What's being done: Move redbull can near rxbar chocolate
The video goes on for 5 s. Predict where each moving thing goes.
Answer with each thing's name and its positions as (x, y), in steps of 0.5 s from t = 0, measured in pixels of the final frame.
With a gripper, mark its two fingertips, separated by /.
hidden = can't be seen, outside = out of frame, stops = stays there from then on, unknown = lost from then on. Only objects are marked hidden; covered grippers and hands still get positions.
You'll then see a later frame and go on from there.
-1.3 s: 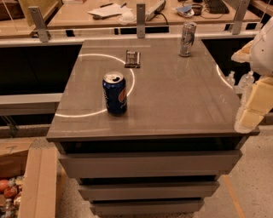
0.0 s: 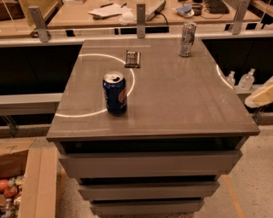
robot gripper: (247, 102)/(271, 62) (243, 87)/(271, 52) (241, 80)/(271, 48) (231, 75)/(271, 44) (224, 67)/(269, 40) (215, 57)/(259, 34) (200, 48)/(240, 28) (190, 46)/(226, 28) (180, 45)/(214, 29) (175, 46)/(207, 29) (172, 45)/(200, 30)

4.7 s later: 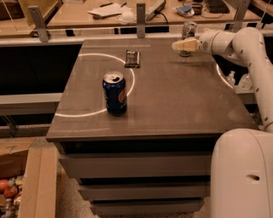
silver Red Bull can: (187, 39) (187, 39) (185, 38) (181, 37) (172, 37) (163, 42) (155, 52) (151, 52) (150, 53) stops
robot gripper: (173, 46)/(205, 30) (173, 43)/(193, 32) (175, 40)/(184, 33) (173, 37)/(179, 32) (165, 37)/(171, 32) (156, 42)/(162, 36) (148, 52)/(154, 45) (144, 53)/(151, 46) (143, 54)/(150, 46) (142, 54)/(151, 45) (140, 59)/(155, 42)

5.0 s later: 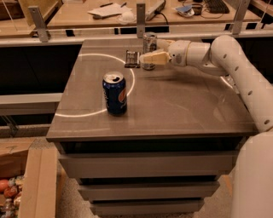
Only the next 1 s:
robot gripper: (140, 59)/(155, 42) (150, 62)/(169, 42) (160, 66)/(183, 42)

